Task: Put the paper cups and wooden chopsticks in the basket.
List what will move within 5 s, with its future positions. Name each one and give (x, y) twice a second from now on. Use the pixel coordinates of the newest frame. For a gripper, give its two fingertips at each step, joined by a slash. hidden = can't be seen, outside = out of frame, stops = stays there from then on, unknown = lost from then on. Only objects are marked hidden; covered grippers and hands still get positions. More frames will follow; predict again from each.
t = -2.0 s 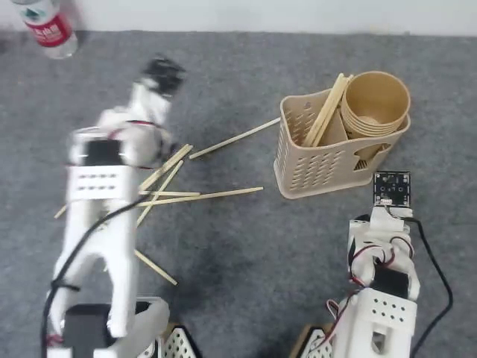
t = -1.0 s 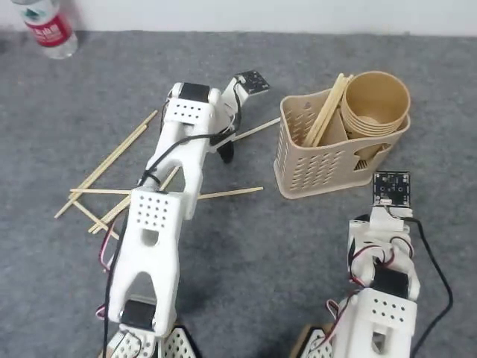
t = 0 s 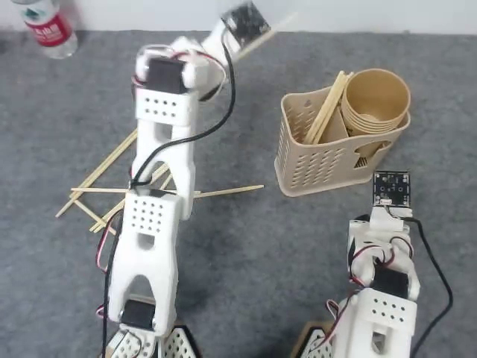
wooden chopstick: (231, 62) (224, 37) (203, 47) (246, 65) (298, 88) (317, 116) (318, 116) stops
left gripper: (207, 75)/(211, 80) (202, 45)/(210, 48) (197, 35)/(209, 36) (241, 62)/(252, 61) (292, 89)/(309, 93) (307, 101)/(338, 113) (223, 149)/(249, 163) (138, 196)/(160, 212) (158, 189)/(176, 212) (163, 183)/(173, 208) (164, 187)/(170, 209)

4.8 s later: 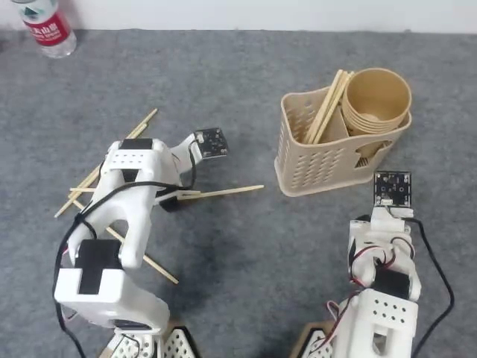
wooden chopstick: (198, 196) (198, 196) (199, 193) (208, 160) (225, 86) (238, 28) (238, 39) (238, 50) (317, 40) (319, 48) (305, 84)
wooden chopstick: (136, 192) (133, 198) (134, 201) (152, 179) (190, 129) (222, 91) (225, 97) (229, 103) (305, 91) (312, 93) (299, 122)
wooden chopstick: (124, 241) (120, 251) (114, 265) (110, 277) stops
left gripper: (164, 185)/(171, 210) (164, 191)/(168, 207) (166, 192)/(168, 203) (180, 160)/(185, 168) (207, 83)/(220, 89) (230, 24)/(248, 28) (229, 38)/(248, 41) (229, 52)/(248, 55) (312, 25)/(329, 29) (314, 41)/(328, 42) (296, 98)/(309, 100)
right gripper: (361, 219)/(367, 216) (361, 219)/(367, 216) (361, 219)/(367, 216) (361, 219)/(367, 216) (361, 219)/(367, 216) (360, 219)/(367, 216) (359, 220)/(366, 217) (358, 220)/(365, 217) (356, 220)/(363, 217) (351, 220)/(358, 217) (351, 220)/(358, 217)

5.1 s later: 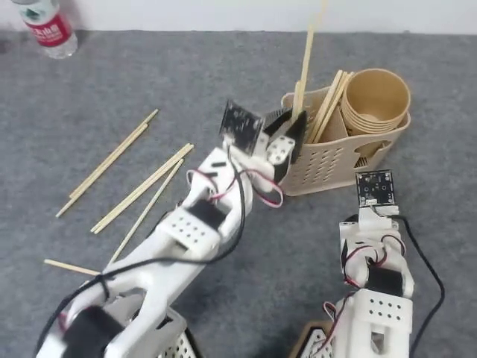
wooden chopstick: (302, 91) (316, 117) stops
wooden chopstick: (296, 128) (297, 138) stops
left gripper: (293, 109)/(305, 111) (288, 121)/(309, 129) (138, 101)/(164, 103) (132, 160)/(151, 177) (139, 161)/(156, 181) (145, 163)/(157, 178) (145, 162)/(152, 171) (135, 154)/(144, 165) (123, 145)/(137, 160) (112, 142)/(127, 160) (102, 148)/(116, 166)

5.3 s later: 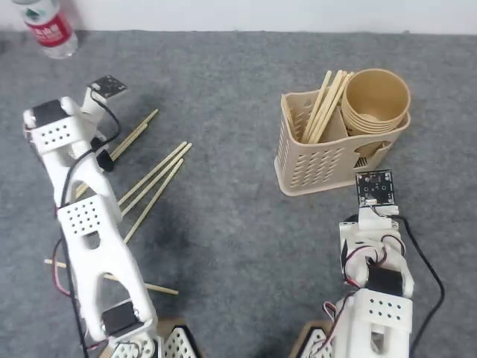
wooden chopstick: (101, 171) (109, 172) (116, 174) (131, 170) (180, 144) (228, 117) (276, 89) (315, 75) (317, 89) (325, 124) (325, 124)
wooden chopstick: (113, 154) (122, 158) (130, 162) (147, 159) (199, 127) (245, 95) (283, 64) (317, 54) (320, 70) (296, 130) (296, 130)
left gripper: (96, 151)/(110, 170) (106, 156)/(116, 172) (116, 162)/(123, 174) (134, 161)/(139, 171) (180, 138)/(188, 149) (227, 108)/(237, 119) (274, 68)/(289, 76) (312, 58)/(328, 63) (315, 81)/(328, 85) (304, 91)/(323, 101) (209, 137)/(227, 152)

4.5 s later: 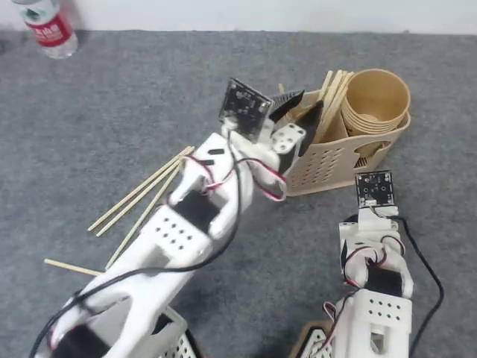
left gripper: (304, 91)/(323, 101) (209, 137)/(227, 152) (132, 175)/(148, 193) (129, 175)/(145, 195) (135, 173)/(150, 192) (137, 176)/(146, 189) (134, 167)/(140, 176) (139, 163)/(149, 179) (146, 168)/(158, 187) (148, 173)/(158, 189) (149, 176)/(156, 189)

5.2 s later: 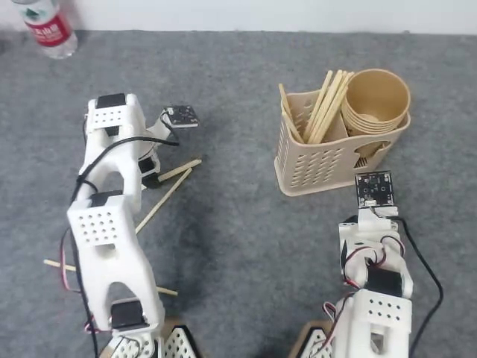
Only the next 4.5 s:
wooden chopstick: (139, 186) (120, 174) (184, 140) (268, 100) (336, 69) (332, 96) (326, 132) stops
left gripper: (149, 177)/(154, 187) (134, 162)/(139, 171) (195, 126)/(202, 134) (275, 86)/(285, 91) (338, 56)/(350, 59) (305, 73)/(324, 80) (198, 136)/(225, 152) (103, 218)/(119, 238) (93, 238)/(103, 260) (83, 257)/(86, 282)

